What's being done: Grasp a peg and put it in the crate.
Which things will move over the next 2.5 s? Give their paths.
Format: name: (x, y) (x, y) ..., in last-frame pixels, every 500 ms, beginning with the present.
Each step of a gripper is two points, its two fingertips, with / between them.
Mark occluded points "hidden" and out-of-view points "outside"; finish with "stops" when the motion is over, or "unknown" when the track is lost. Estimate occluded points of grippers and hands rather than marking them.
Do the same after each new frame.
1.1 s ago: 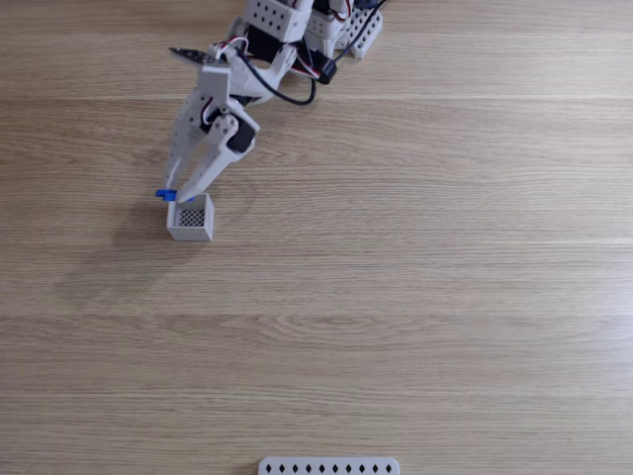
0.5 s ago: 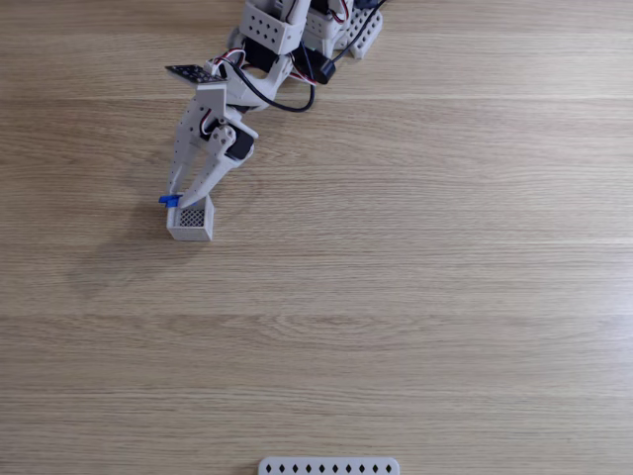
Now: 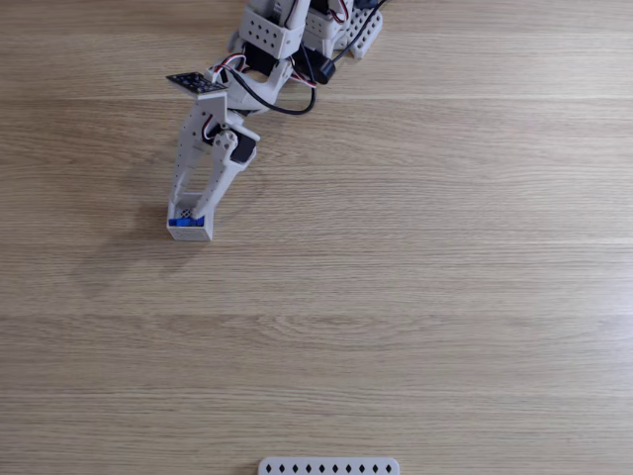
gripper: (187, 199)/(201, 209) (207, 207)/(207, 207) (294, 204)/(294, 204) (343, 162)/(343, 162) (342, 147)/(342, 147) (341, 141)/(341, 141)

